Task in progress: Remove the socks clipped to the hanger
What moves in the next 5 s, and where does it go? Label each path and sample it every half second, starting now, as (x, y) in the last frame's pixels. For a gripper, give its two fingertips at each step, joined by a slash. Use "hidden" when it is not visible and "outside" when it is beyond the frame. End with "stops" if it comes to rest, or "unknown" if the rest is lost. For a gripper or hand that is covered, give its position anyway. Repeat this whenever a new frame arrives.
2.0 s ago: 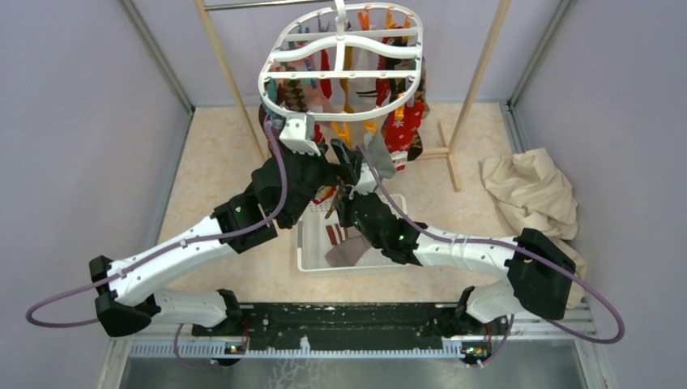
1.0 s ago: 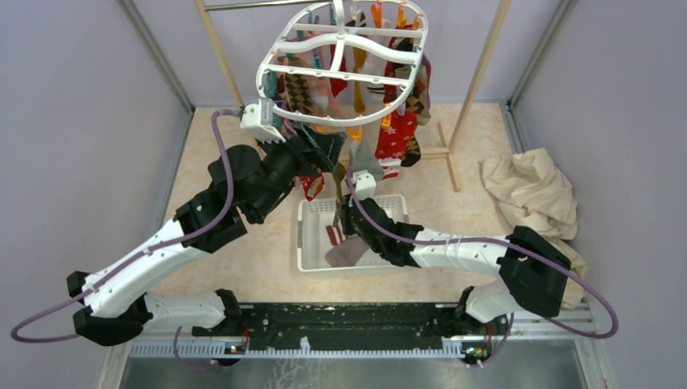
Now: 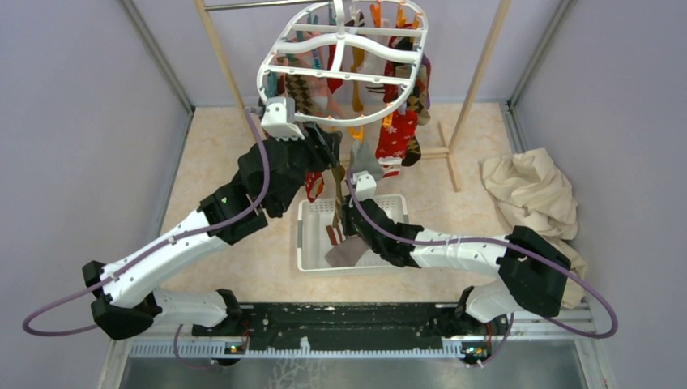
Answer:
olive striped sock: (339, 196) (339, 191) (340, 191) (340, 191) (340, 193) (341, 193) (342, 193) (343, 195) (347, 208) (361, 213) (366, 209)
robot's left gripper: (319, 133)/(339, 131) (322, 125)/(342, 123) (325, 125)/(343, 123) (319, 129)/(346, 126) (323, 134)/(353, 130) (330, 133)/(355, 130) (333, 133)/(354, 131) (336, 128)/(345, 127) (336, 128)/(345, 127) (326, 135)/(356, 134) (317, 145)/(351, 146)
robot's right gripper: (340, 211)/(340, 211) (341, 213)/(342, 213) (342, 214)/(342, 214) (343, 214)/(344, 214) (344, 213)/(345, 213) (345, 215)/(346, 215) (345, 215)/(346, 215) (346, 216)/(347, 215) (350, 218)/(351, 218) (367, 224)/(368, 224) (375, 225)/(376, 224)

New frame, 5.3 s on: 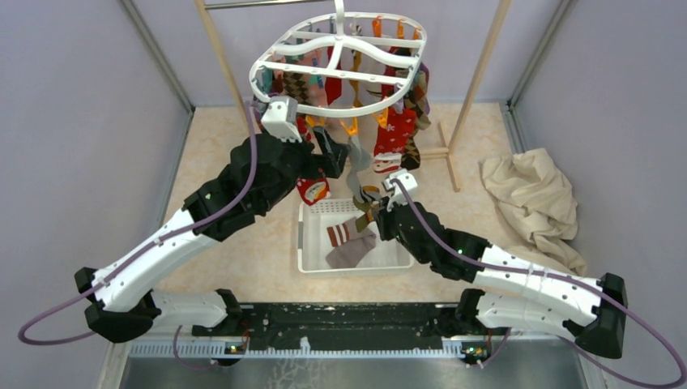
olive striped sock: (368, 207) (371, 209) (372, 217) (372, 228) (379, 233) (384, 237) stops
cream and brown sock: hidden (275, 144) (279, 148) (286, 154) (293, 159) (301, 164) (305, 165) (307, 166) (305, 168) (303, 170) (309, 175)
robot's left gripper: (313, 144)/(347, 145) (293, 154)/(326, 157) (280, 164)/(312, 166) (278, 166)/(310, 169) (265, 168)/(297, 168) (246, 182)/(280, 178) (245, 189)/(279, 184) (251, 197)/(284, 194) (249, 198)/(282, 194) (248, 198)/(281, 195) (243, 200)/(276, 197)
robot's right gripper: (373, 210)/(374, 210) (377, 207)/(377, 206) (381, 204)/(382, 204) (375, 223)/(379, 221) (372, 239)/(388, 231) (340, 226)/(353, 215) (309, 216)/(318, 208) (295, 188)/(307, 181) (297, 200)/(311, 192) (294, 197)/(312, 189) (304, 176)/(307, 175)

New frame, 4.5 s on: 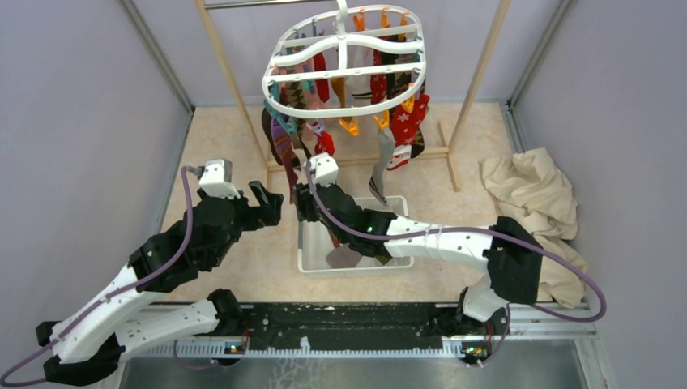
cream and brown sock: (303, 170) (310, 175) (317, 180) (318, 181) (320, 182) (321, 183) (323, 184) (324, 180) (325, 176) stops
robot's left gripper: (248, 198)/(280, 195) (243, 200)/(276, 197) (265, 201)/(296, 203) (282, 204)/(310, 210) (291, 207)/(318, 217) (304, 213)/(316, 217) (310, 209)/(310, 209) stops
robot's right gripper: (295, 196)/(312, 188) (304, 176)/(306, 175) (311, 185)/(311, 184) (312, 200)/(313, 199) (310, 197)/(310, 196) (311, 198)/(311, 198) (315, 199)/(323, 194) (317, 168)/(326, 161) (289, 135)/(301, 128) (289, 143)/(301, 137) (305, 138)/(320, 131)

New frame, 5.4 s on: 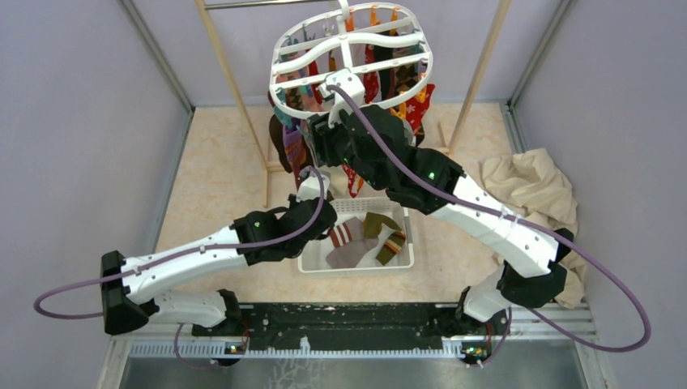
cream and brown sock: (331, 176) (329, 176) (328, 175) (340, 173) (356, 171) (359, 172) (357, 174) (357, 175) (357, 175) (354, 178) (350, 182)
robot's left gripper: (313, 215)/(313, 215) (316, 216)/(316, 216) (320, 220)/(320, 220) (333, 222)/(333, 222) (362, 219)/(362, 219) stops
robot's right gripper: (307, 137)/(326, 127) (294, 139)/(313, 127) (296, 132)/(316, 122) (341, 129)/(365, 123) (355, 127)/(379, 118) (316, 149)/(335, 135) (319, 154)/(341, 140) (320, 149)/(342, 136) (325, 138)/(349, 123) (312, 142)/(334, 126) (305, 155)/(326, 137)

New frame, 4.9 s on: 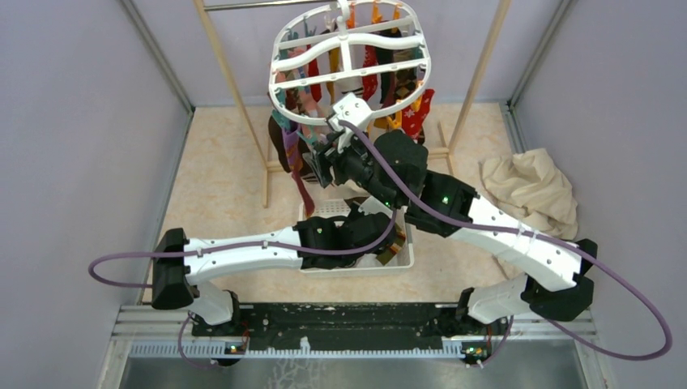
cream and brown sock: (349, 182) (356, 182) (364, 182) (372, 182) (374, 183) stops
robot's left gripper: (365, 223)/(365, 223) (366, 225)/(366, 225) (376, 230)/(376, 230) (382, 236)/(382, 236) (385, 238)/(385, 238) stops
robot's right gripper: (305, 153)/(326, 136) (320, 152)/(342, 134) (314, 154)/(336, 137) (331, 140)/(355, 126) (323, 148)/(346, 134) (324, 144)/(347, 131) (337, 140)/(361, 127) (325, 147)/(348, 134) (327, 145)/(350, 132) (336, 142)/(361, 128) (335, 142)/(360, 128)

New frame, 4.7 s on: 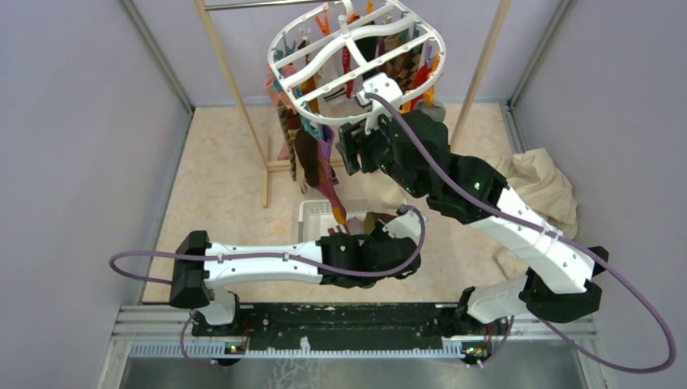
cream and brown sock: (379, 186) (375, 187) (374, 187) (374, 187) (374, 188) hidden hidden (334, 252) stops
robot's left gripper: (386, 242)/(386, 242) (385, 243)/(385, 243) (385, 244)/(385, 244) (386, 244)/(386, 244) (386, 245)/(386, 245) (382, 248)/(382, 248) (350, 247)/(350, 247) (323, 236)/(323, 236) (314, 240)/(341, 254) (311, 218)/(343, 228) (269, 240)/(301, 240)
robot's right gripper: (338, 143)/(363, 129) (330, 141)/(355, 127) (325, 142)/(349, 126) (320, 139)/(348, 122) (325, 134)/(344, 123) (331, 125)/(338, 121) (331, 142)/(352, 129) (348, 151)/(374, 135) (355, 158)/(380, 142) (329, 184)/(347, 165) (300, 178)/(320, 164)

